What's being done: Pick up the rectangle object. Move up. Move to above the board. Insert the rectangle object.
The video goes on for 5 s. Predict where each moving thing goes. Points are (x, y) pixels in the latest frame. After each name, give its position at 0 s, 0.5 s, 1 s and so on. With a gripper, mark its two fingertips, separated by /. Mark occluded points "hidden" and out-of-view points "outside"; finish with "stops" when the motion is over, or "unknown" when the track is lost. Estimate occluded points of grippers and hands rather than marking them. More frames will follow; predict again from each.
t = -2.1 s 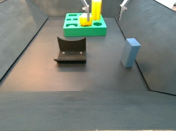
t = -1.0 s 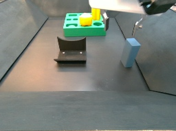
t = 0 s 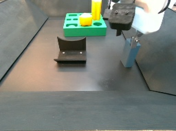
blue rectangular block: (130, 53) (130, 53) (130, 53) (131, 54) (130, 52) (132, 48) (137, 39) (147, 26) (149, 15) (146, 7) (143, 0)
gripper: (118, 36)/(132, 47) (130, 41)/(140, 53) (131, 46)/(136, 54) (132, 48)/(136, 53) (131, 47)/(135, 53) (132, 41)/(137, 46) (137, 32)/(143, 37) (149, 19)/(157, 23) outside/(174, 1) outside outside

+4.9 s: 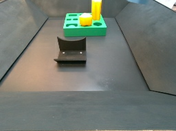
blue rectangular block: (143, 0) hidden hidden hidden hidden hidden hidden hidden hidden hidden (73, 0)

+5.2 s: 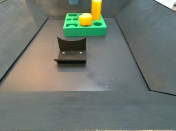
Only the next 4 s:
blue rectangular block: (73, 0) (72, 1) (72, 3) (72, 4) (72, 5) (72, 5) (72, 6) stops
gripper: outside outside outside outside (69, 0)/(75, 0) (69, 1)/(75, 1) (68, 1)/(74, 1) (68, 2)/(74, 2) (69, 2)/(74, 3)

